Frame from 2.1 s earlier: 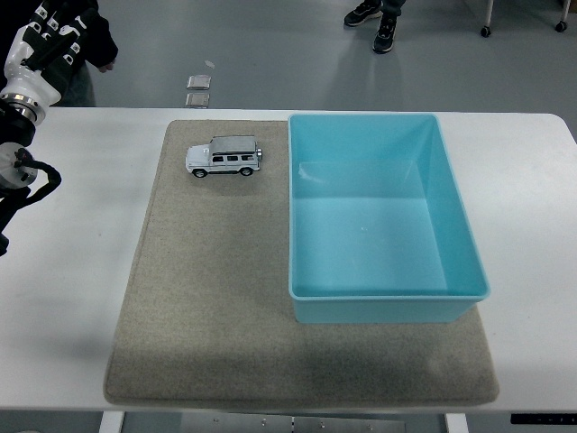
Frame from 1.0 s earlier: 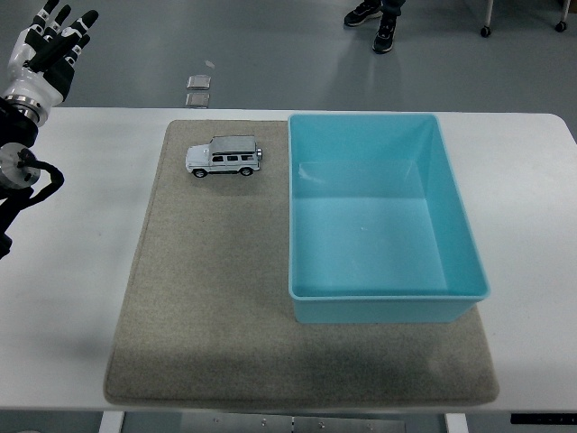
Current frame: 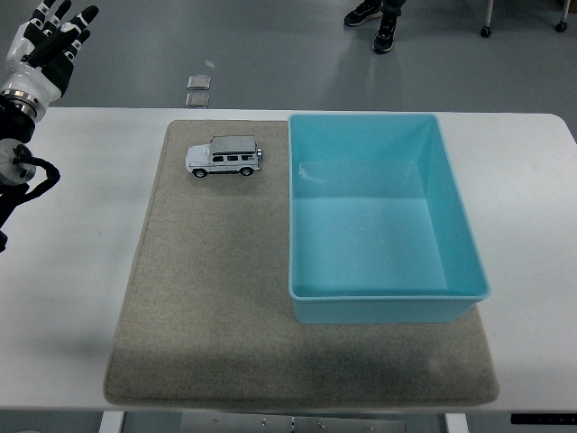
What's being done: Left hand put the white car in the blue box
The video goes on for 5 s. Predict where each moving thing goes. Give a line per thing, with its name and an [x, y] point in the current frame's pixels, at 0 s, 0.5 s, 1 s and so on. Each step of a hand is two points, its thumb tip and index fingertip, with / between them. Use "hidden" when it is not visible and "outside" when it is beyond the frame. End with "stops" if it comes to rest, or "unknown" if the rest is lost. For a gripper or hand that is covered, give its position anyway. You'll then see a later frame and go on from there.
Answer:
white toy car: [224, 156] [224, 156] [224, 156] [224, 156] [224, 156] [224, 156] [224, 156] [223, 157] [221, 155] [227, 139] [250, 92]
left robot hand: [96, 9]/[53, 0] [160, 42]/[127, 10] [220, 121]/[220, 50] [224, 146]/[240, 74] [217, 170]/[243, 106] [223, 174]/[251, 117] [227, 179]/[250, 135] [226, 175]/[242, 136] [224, 171]/[236, 135] [230, 156]/[241, 119] [255, 112]/[265, 70]

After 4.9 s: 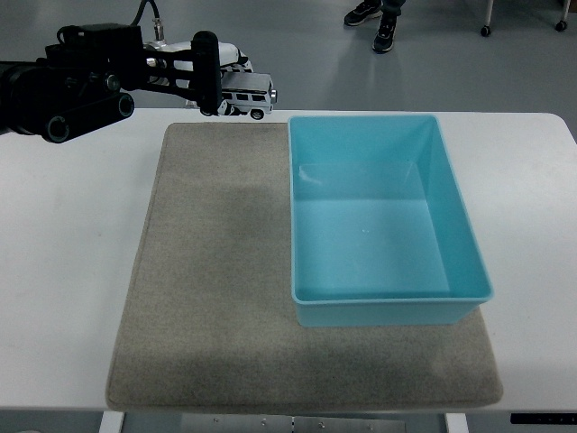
white toy car: [237, 94] [296, 86] [366, 163] [379, 220] [379, 229] [377, 237] stops
left robot hand: [243, 113]/[252, 73] [299, 109]/[314, 62] [365, 184]/[388, 142] [375, 240]/[401, 200] [373, 248]/[403, 209] [380, 234]/[439, 183] [400, 37]/[383, 0] outside [112, 13]/[97, 0] [126, 40]/[106, 23] [121, 51]/[99, 33]

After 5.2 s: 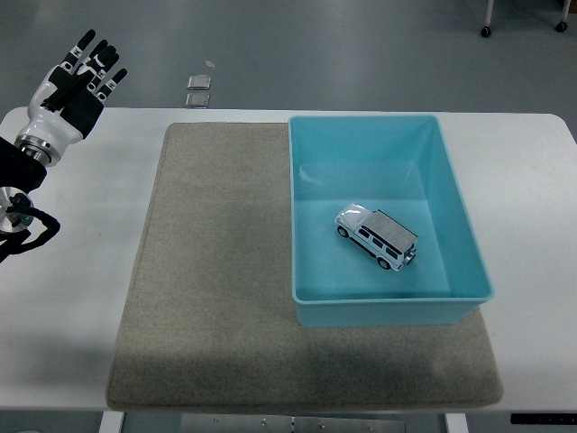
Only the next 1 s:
left robot hand: [114, 49]/[93, 32] [109, 33]/[89, 16] [102, 20]/[82, 5]

